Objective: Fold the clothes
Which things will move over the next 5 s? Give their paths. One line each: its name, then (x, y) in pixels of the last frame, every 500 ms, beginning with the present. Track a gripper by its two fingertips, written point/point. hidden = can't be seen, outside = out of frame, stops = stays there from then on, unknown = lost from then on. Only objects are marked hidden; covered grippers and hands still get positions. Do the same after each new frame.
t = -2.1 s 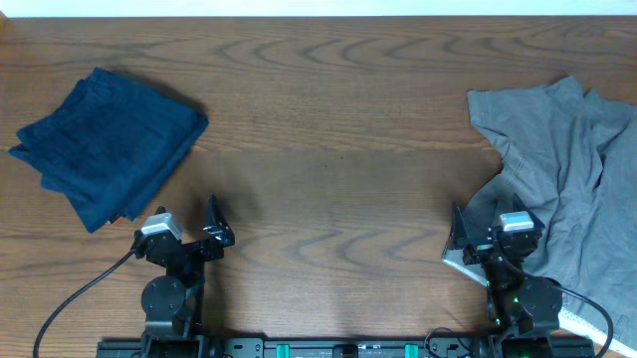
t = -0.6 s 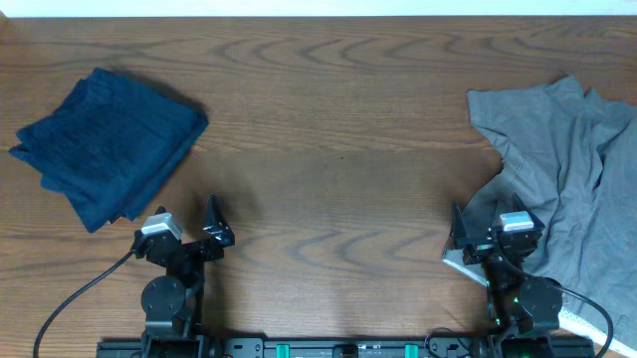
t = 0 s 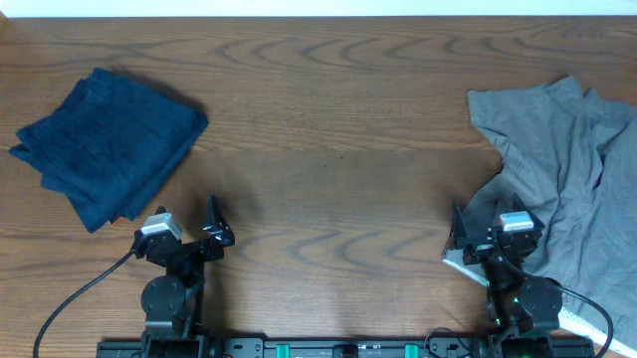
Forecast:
grey shorts: (565, 199) (565, 199) (565, 199) (565, 199) (565, 199) (565, 199) (553, 183) (532, 156) (511, 130) (499, 130) (493, 148)
robot's left gripper: (165, 208)/(214, 198) (165, 208)/(214, 198) (165, 208)/(214, 198) (178, 209)/(226, 202) (174, 191)/(225, 180) (187, 199)/(235, 187) stops
robot's right gripper: (454, 203)/(509, 196) (454, 203)/(509, 196) (454, 203)/(509, 196) (457, 203)/(510, 198) (476, 163)/(531, 166) (485, 137)/(527, 143) (509, 140)/(509, 140) (503, 11)/(506, 10) (434, 81)/(482, 83) (446, 171)/(492, 172) (462, 207)/(471, 207)

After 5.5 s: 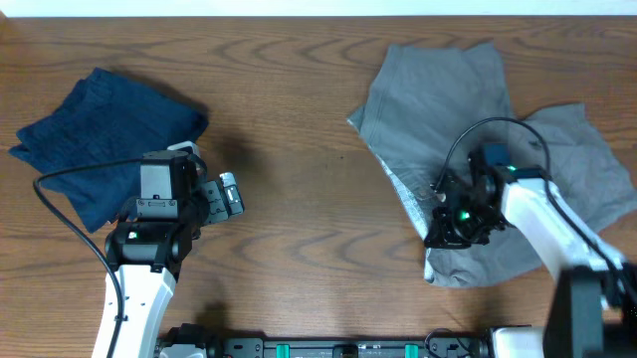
grey shorts: (488, 166) (483, 172) (483, 172) (483, 172) (483, 172) (470, 170) (391, 181) (392, 184) (395, 184) (400, 176) (401, 151)
robot's left gripper: (188, 196)/(236, 185) (210, 167)/(256, 159) (293, 136)/(330, 138) (327, 125)/(360, 124) (352, 128)/(365, 126) (324, 138)/(325, 138) (266, 176)/(267, 175) (264, 192)/(265, 192) (264, 192)/(265, 192) (255, 172)/(256, 172) (246, 109)/(266, 108)
robot's right gripper: (428, 243)/(428, 243) (448, 212)/(478, 215) (448, 209)/(481, 213) (448, 212)/(482, 216) (448, 212)/(482, 216) (449, 206)/(483, 210) (440, 158)/(468, 160) (382, 102)/(417, 94) (360, 100)/(374, 96) (464, 68)/(464, 68) (499, 96)/(516, 101)

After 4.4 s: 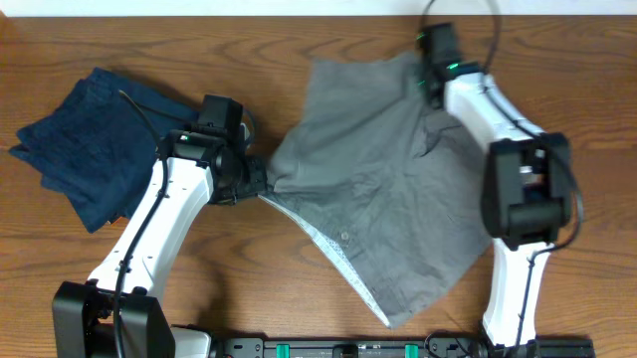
grey shorts: (400, 182) (401, 151) (399, 152) (397, 152) (397, 152) (397, 152) (397, 152) (398, 152) (376, 157) (355, 162) (355, 162)
robot's left gripper: (255, 186)/(256, 186) (253, 108)/(268, 107) (254, 196)/(287, 186) (312, 233)/(346, 224) (344, 243)/(347, 242) (322, 229)/(337, 223) (328, 221)/(346, 215) (347, 222)/(350, 222) (279, 193)/(280, 192) (237, 249)/(274, 230) (256, 274)/(288, 250)
robot's right gripper: (434, 80)/(434, 80) (499, 86)/(517, 90) (516, 141)/(534, 147) (531, 176)/(548, 186) (546, 181)/(566, 194) (546, 181)/(566, 194) (546, 181)/(566, 194) (546, 182)/(566, 194) (545, 183)/(566, 195) (503, 214)/(524, 229) (485, 227)/(503, 243)

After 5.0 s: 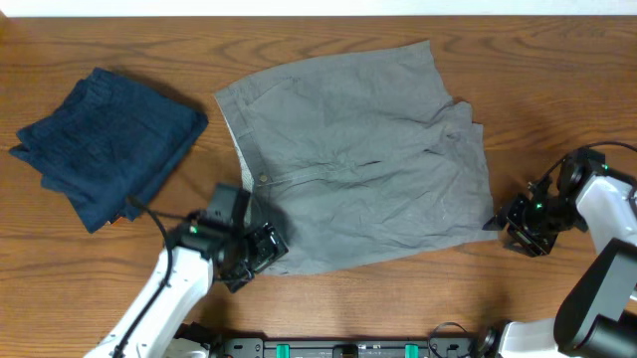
grey shorts: (355, 162) (355, 162) (354, 164) (350, 162) (358, 162) (386, 177) (370, 175) (366, 174) (366, 174) (366, 174) (370, 178)
robot's left gripper: (256, 274)/(288, 250) (265, 262)/(269, 256) (270, 267)/(273, 264) (271, 265)/(272, 264) (261, 240)/(263, 239) (258, 229)/(259, 229) (243, 187)/(247, 184) (209, 175)/(225, 157) (231, 209)/(251, 193) (237, 191)/(260, 174) (250, 175)/(254, 172)
robot's right gripper: (485, 227)/(503, 243) (474, 222)/(492, 238) (463, 236)/(479, 251) (476, 225)/(476, 225) (530, 189)/(530, 189) (546, 151)/(546, 151) (478, 104)/(478, 104) (455, 114)/(465, 116) (463, 129)/(477, 132) (452, 168)/(468, 171) (468, 190)/(469, 190)

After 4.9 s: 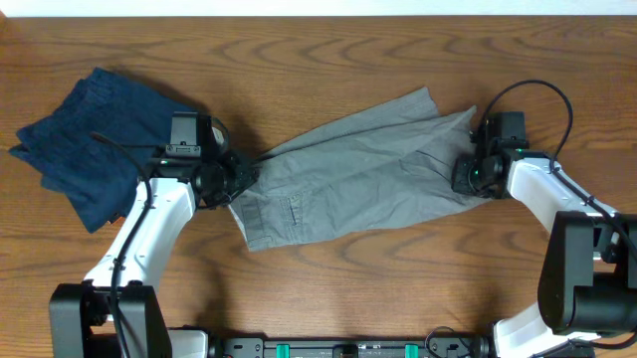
grey shorts: (367, 175) (383, 188) (383, 188) (383, 188) (383, 188) (383, 188) (383, 188) (387, 185) (389, 185) (389, 185) (400, 183)
robot's left gripper: (246, 181)/(257, 173) (261, 163)/(264, 161) (273, 148)/(274, 147) (246, 150)/(247, 149) (243, 183)/(244, 183) (242, 187)/(243, 186) (242, 188)/(243, 187) (242, 189)/(243, 188) (234, 200)/(251, 187) (256, 191)/(274, 180) (284, 186)/(286, 185)
robot's right gripper: (461, 185)/(464, 185) (499, 205)/(500, 206) (503, 202)/(506, 203) (486, 176)/(500, 182) (473, 161)/(493, 169) (469, 170)/(486, 179) (481, 160)/(494, 169) (486, 124)/(486, 124) (473, 133)/(488, 142) (482, 172)/(501, 181) (485, 173)/(504, 181)

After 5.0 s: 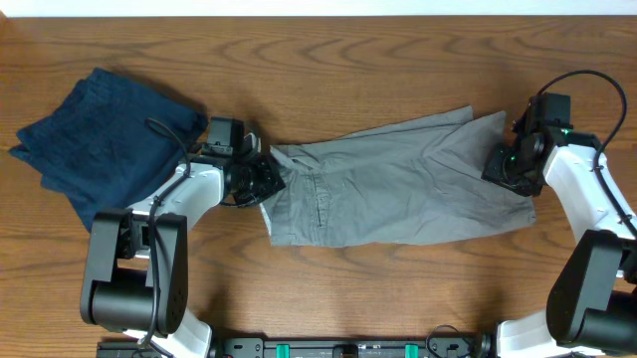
grey shorts: (400, 183) (400, 183) (400, 183) (398, 182) (390, 183) (384, 191) (383, 193) (380, 193) (365, 195) (350, 196) (338, 197)
robot's left gripper: (284, 186)/(286, 185) (287, 189)/(293, 185) (299, 191)/(300, 190) (298, 184)/(298, 184) (266, 194)/(267, 194) (255, 210)/(256, 209) (234, 234)/(270, 205) (253, 226)/(273, 211) (262, 221)/(263, 220) (269, 169)/(270, 169) (282, 164)/(283, 163)
robot's right gripper: (485, 173)/(504, 181) (517, 169)/(536, 179) (523, 192)/(533, 198) (518, 189)/(530, 196) (511, 181)/(522, 189) (509, 185)/(521, 193) (506, 157)/(522, 167) (448, 148)/(467, 150) (409, 167)/(415, 166) (313, 206)/(318, 202) (346, 176)/(359, 171)

